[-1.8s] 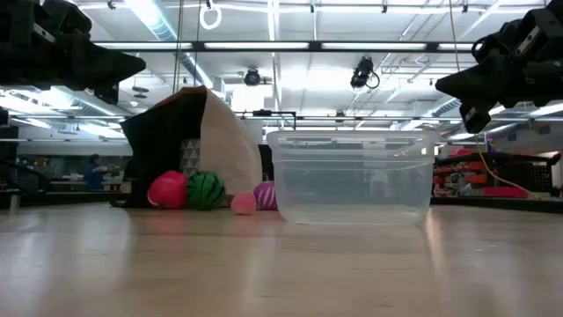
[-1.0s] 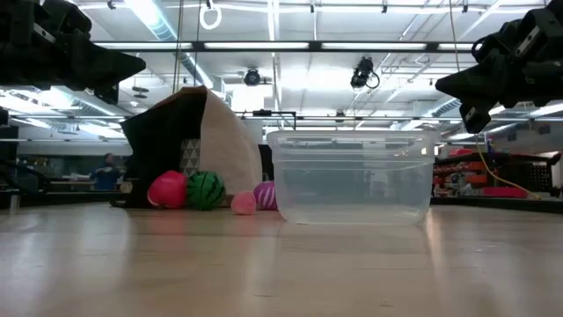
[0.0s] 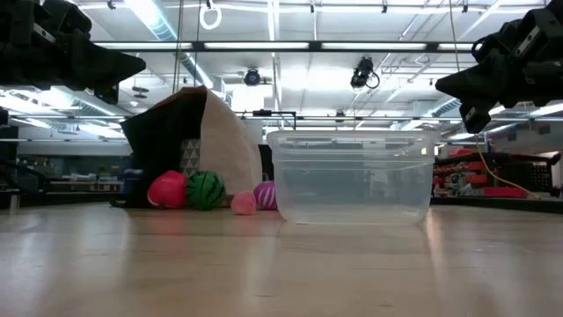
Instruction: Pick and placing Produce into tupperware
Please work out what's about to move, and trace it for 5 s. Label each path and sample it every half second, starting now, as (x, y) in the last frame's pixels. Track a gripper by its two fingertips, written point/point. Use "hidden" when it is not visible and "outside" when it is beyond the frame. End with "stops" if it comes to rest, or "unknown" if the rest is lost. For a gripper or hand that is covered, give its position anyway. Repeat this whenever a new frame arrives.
robot's left gripper: (145, 67)/(143, 65) (145, 67)/(143, 65) (146, 68)/(143, 65) (145, 67)/(143, 64) (145, 67)/(144, 63) (147, 70)/(146, 65) (152, 50)/(151, 45) outside outside outside outside
robot's right gripper: (435, 87)/(434, 89) (436, 86)/(434, 89) (435, 87)/(434, 89) (435, 87)/(434, 89) (435, 86)/(435, 89) (434, 87)/(434, 90) (426, 68)/(426, 71) (433, 41)/(433, 43) outside outside outside

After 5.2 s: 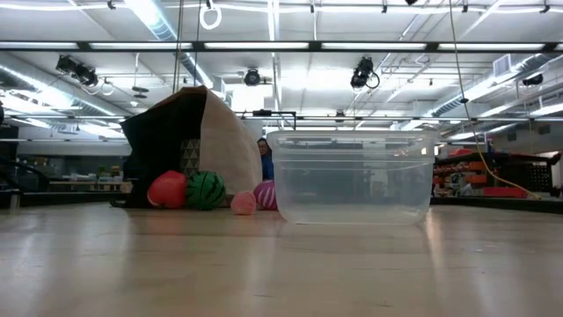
robot's left gripper: outside outside outside (170, 3)/outside (160, 8)/(169, 2) (157, 8)/(165, 4) stops
robot's right gripper: outside (333, 9)/(334, 11) (313, 38)/(320, 48) (310, 67)/(318, 77) (285, 109)/(292, 119) (247, 100)/(256, 114) (261, 148)/(271, 153) (261, 168)/(269, 171) (264, 182)/(268, 182) stops

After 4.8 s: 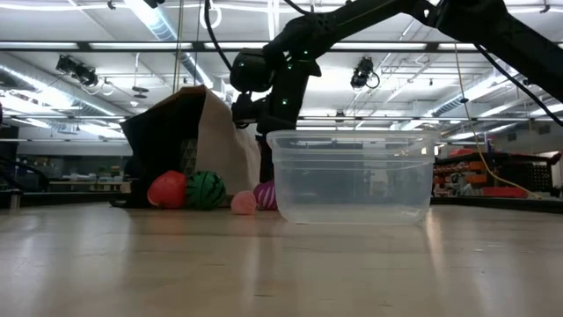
purple striped toy onion: (269, 195) (269, 195) (270, 196) (273, 196) (279, 172) (290, 115) (310, 88) (351, 90) (376, 113) (381, 133) (382, 137)
robot's right gripper: (263, 182)/(264, 181) (262, 181)/(265, 181) (275, 201)/(276, 198) (271, 200)/(272, 197) (273, 182)/(275, 181) (281, 114)/(283, 119) (313, 78)/(308, 91) (356, 85)/(343, 105) (390, 110)/(369, 126) (389, 134)/(374, 147) (390, 135)/(375, 148)

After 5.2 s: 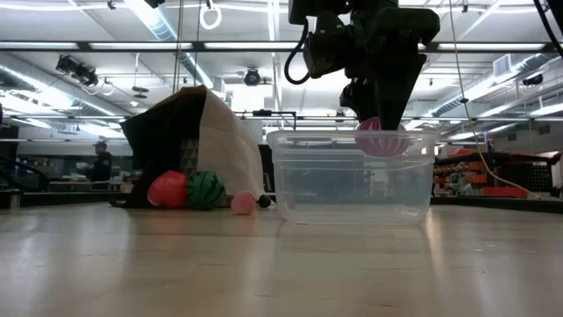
purple striped toy onion: (382, 137) (384, 137) (384, 139) (383, 179) (383, 195) stops
robot's right gripper: (390, 135)/(375, 148) (392, 135)/(376, 148) (392, 134)/(377, 149) (387, 127)/(372, 142) (319, 98)/(320, 110) (303, 151)/(307, 159) (298, 176)/(301, 181) (299, 190)/(299, 193) (313, 202)/(312, 205) (314, 208)/(313, 209) (307, 208)/(308, 209)

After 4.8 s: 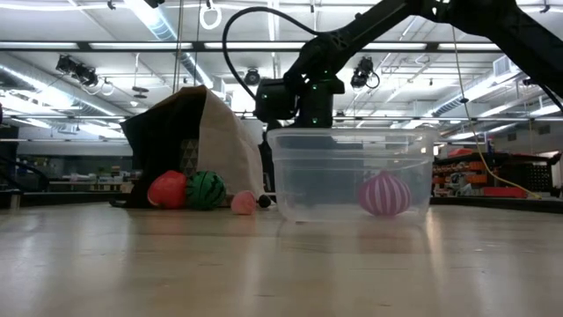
red toy cherry: hidden hidden hidden hidden (370, 93) (374, 123) (369, 160) (357, 204) (338, 205) (322, 205) (322, 205)
robot's right gripper: (309, 208)/(310, 209) (307, 208)/(307, 208) (306, 200)/(306, 200) (328, 132)/(328, 132) (386, 70)/(386, 70) (403, 113)/(403, 113) (398, 122)/(398, 123) (393, 120)/(395, 126) (287, 114)/(296, 119) (323, 178)/(332, 179) (319, 169)/(327, 175)

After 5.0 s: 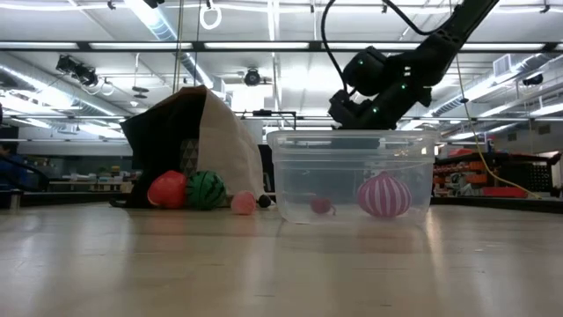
robot's right gripper: (319, 169)/(327, 175) (303, 172)/(314, 176) (294, 173)/(305, 175) (278, 174)/(289, 176) (252, 191)/(264, 192) (257, 202)/(268, 201) (268, 179)/(280, 181) (308, 151)/(318, 157) (329, 150)/(349, 163) (328, 143)/(352, 159) (305, 118)/(326, 137)

